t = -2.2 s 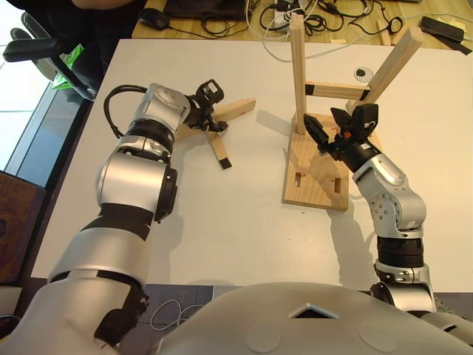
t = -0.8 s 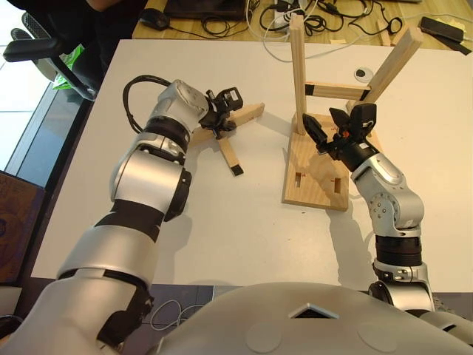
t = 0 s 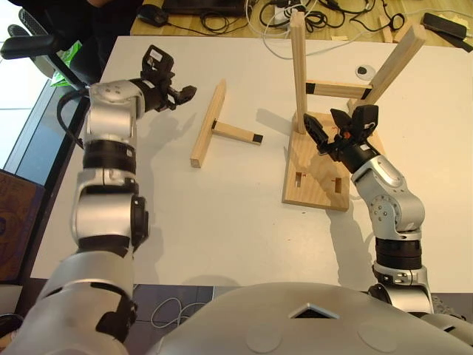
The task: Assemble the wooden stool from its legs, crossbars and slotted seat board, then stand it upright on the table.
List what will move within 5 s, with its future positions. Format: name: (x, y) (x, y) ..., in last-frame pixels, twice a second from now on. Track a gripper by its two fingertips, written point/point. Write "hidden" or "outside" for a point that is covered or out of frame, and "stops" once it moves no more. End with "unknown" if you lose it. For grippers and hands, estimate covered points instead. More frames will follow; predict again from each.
wooden leg with attached crossbar: (217, 127) (217, 127) (217, 127) (221, 126) (206, 87) (183, 50) (182, 60) (214, 70) (227, 73) (235, 75) (240, 77)
left gripper: (167, 85)/(195, 89) (184, 148)/(216, 153) (185, 159)/(216, 166) (193, 154)/(214, 157) (178, 121)/(193, 124) (132, 57)/(147, 70) (119, 30)/(131, 51) (159, 27)/(162, 54) (175, 28)/(177, 56) (183, 30)/(186, 58) (188, 29)/(193, 58)
right gripper: (305, 114)/(331, 109) (307, 118)/(333, 114) (308, 116)/(335, 113) (308, 115)/(335, 112) (309, 111)/(337, 105) (325, 88)/(357, 51) (312, 84)/(336, 11) (278, 120)/(289, 55) (274, 118)/(284, 68) (278, 105)/(288, 71) (281, 95)/(292, 72)

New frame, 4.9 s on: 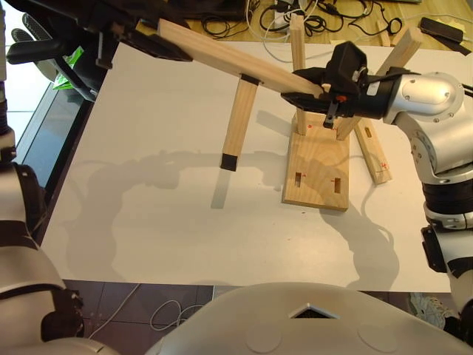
wooden leg with attached crossbar: (241, 77) (243, 80) (235, 74) (245, 45) (262, 23) (268, 26) (273, 28) (282, 33) (260, 24) (247, 18) (245, 16)
left gripper: (190, 32)/(193, 60) (191, 28)/(197, 60) (203, 30)/(213, 57) outside outside outside outside outside outside outside outside
right gripper: (281, 95)/(292, 72) (283, 100)/(295, 77) (274, 102)/(291, 79) (275, 78)/(298, 59) (281, 59)/(308, 43) (278, 67)/(305, 53) (279, 72)/(306, 58) (279, 84)/(305, 69) (321, 135)/(332, 120) (360, 179)/(365, 170) (385, 217)/(386, 215)

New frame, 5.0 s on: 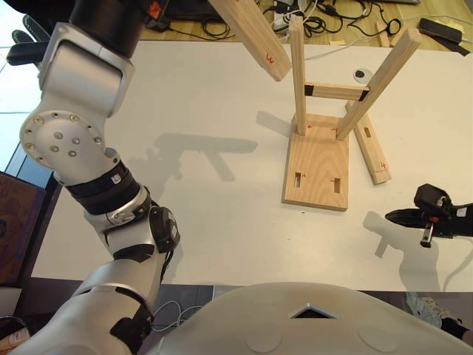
wooden leg with attached crossbar: (245, 16) (255, 7) (251, 7) (234, 42) (228, 82) (239, 108) (242, 109) (249, 107) (260, 109) (260, 114) (267, 112)
slotted seat board with two legs and crossbar: (330, 127) (330, 127) (321, 123) (317, 118) stops
left gripper: outside outside outside outside (195, 29)/(212, 30) (209, 66)/(226, 68) (211, 70)/(228, 70) (221, 66)/(238, 67) (234, 67)/(253, 69) (236, 75)/(255, 78) (246, 69)/(264, 74)
right gripper: (385, 217)/(386, 215) (358, 194)/(358, 192) (332, 176)/(333, 174) (335, 164)/(336, 162) (329, 171)/(330, 169) (318, 186)/(319, 183) (315, 186)/(316, 184) stops

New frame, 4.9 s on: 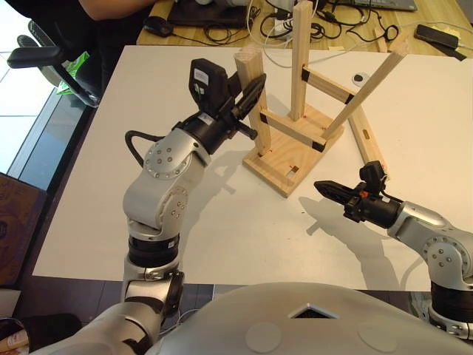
wooden leg with attached crossbar: (268, 112) (263, 112) (258, 111) (253, 109) (256, 112) (252, 104) (253, 112) (254, 112) (256, 110) (259, 108) (260, 108)
left gripper: (247, 69)/(265, 74) (240, 70)/(259, 75) (234, 70)/(252, 77) (228, 70)/(245, 75) (231, 72)/(249, 78) (225, 63)/(243, 67) (227, 72)/(246, 76) (228, 72)/(246, 76) (230, 70)/(248, 74) (233, 68)/(251, 71) (233, 69)/(251, 72)

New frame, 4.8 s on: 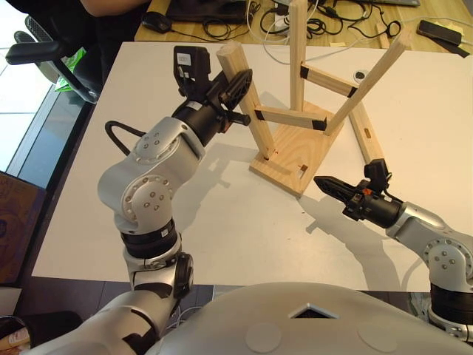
wooden leg with attached crossbar: (260, 106) (260, 110) (262, 113) (265, 118) (266, 121) (269, 120) (262, 105) (259, 99) stops
slotted seat board with two legs and crossbar: (316, 115) (316, 115) (316, 115) (316, 115) (316, 116) (319, 115) (308, 101) (304, 96) stops
left gripper: (234, 67)/(251, 70) (233, 72)/(251, 75) (236, 75)/(254, 79) (240, 82)/(257, 85) (242, 86)/(260, 90) (245, 85)/(262, 89) (231, 80)/(255, 85) (217, 39)/(254, 45) (169, 5)/(212, 8) (138, 0)/(181, 0) (136, 0)/(178, 0)
right gripper: (314, 179)/(315, 177) (314, 179)/(315, 177) (314, 178)/(315, 176) (315, 177)/(316, 175) (325, 170)/(326, 168) (330, 164)/(331, 162) (332, 157)/(334, 155) (333, 158)/(334, 156) (365, 156)/(366, 153) (375, 150)/(377, 142) (370, 167)/(371, 162)

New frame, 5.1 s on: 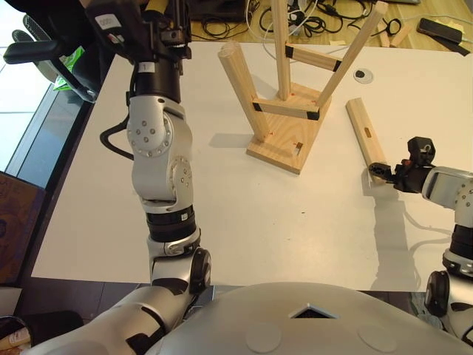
slotted wooden leg marked 4: (369, 143) (381, 138) hidden hidden hidden (288, 15) (291, 26) (294, 36) (292, 42) (298, 49) (301, 53)
left gripper: (135, 0)/(177, 0) (129, 0)/(172, 0) outside outside outside (271, 8)/(300, 12) (283, 30)/(303, 43) (295, 51)/(306, 74) (292, 66)/(297, 92) (287, 88)/(289, 115) (294, 83)/(296, 112)
right gripper: (370, 172)/(370, 167) (380, 172)/(381, 167) outside outside outside (292, 4)/(309, 0) outside outside outside outside outside

